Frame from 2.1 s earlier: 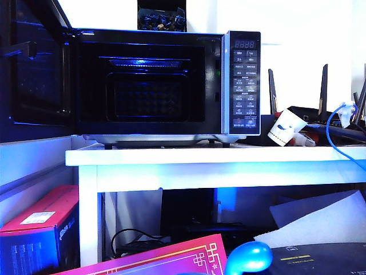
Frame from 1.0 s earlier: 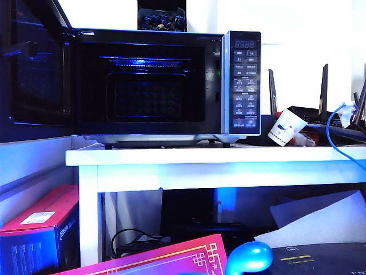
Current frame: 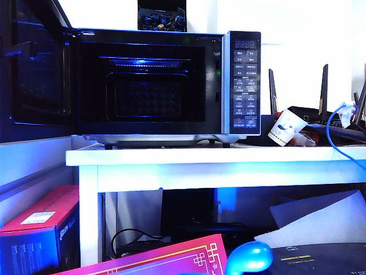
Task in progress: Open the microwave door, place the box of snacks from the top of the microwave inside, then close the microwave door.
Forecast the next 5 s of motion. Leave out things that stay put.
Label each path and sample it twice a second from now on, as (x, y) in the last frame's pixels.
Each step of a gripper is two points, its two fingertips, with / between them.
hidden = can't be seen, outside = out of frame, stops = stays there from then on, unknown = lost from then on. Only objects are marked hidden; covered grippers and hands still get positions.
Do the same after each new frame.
white and clear snack box: hidden hidden hidden hidden hidden hidden hidden hidden (168, 49) (163, 70) (157, 85)
robot's right gripper: outside outside outside outside outside outside outside outside (160, 44)/(174, 54) (151, 81)/(168, 87) (145, 89)/(163, 94)

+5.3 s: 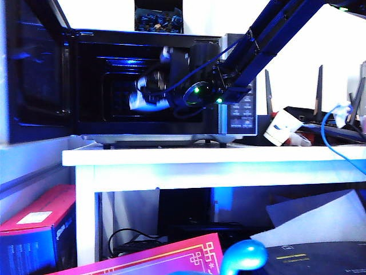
black microwave door: (34, 70) (40, 70) (42, 70) stops
white and clear snack box: (153, 93) (148, 96) (153, 101) (153, 107) (153, 109) (154, 109) (156, 110) (156, 110) (156, 110) (158, 111) (160, 111)
robot's right gripper: (142, 94)/(160, 98) (134, 97)/(153, 99) (144, 101)/(163, 103) (141, 108)/(160, 110) (138, 106)/(165, 108) (139, 98)/(167, 101) (139, 78)/(167, 81) (128, 87)/(152, 93) (125, 108)/(144, 111) (129, 114)/(147, 116) (137, 117)/(154, 117)

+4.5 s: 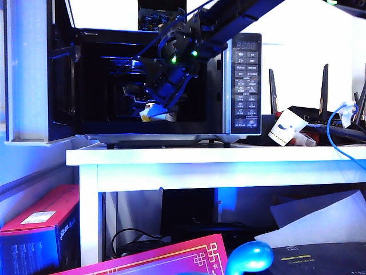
black microwave door: (43, 70) (43, 70) (43, 70) (43, 70) (56, 70) (106, 71) (137, 73) (148, 78) (148, 80) stops
robot's left gripper: outside outside outside outside outside (89, 3)/(92, 2) (138, 19)/(140, 17) (190, 38)/(192, 37) (195, 38)/(198, 38) (178, 48)/(181, 48) outside
robot's right gripper: (129, 114)/(147, 116) (136, 117)/(154, 117) (149, 84)/(168, 87) outside outside outside outside outside outside outside outside

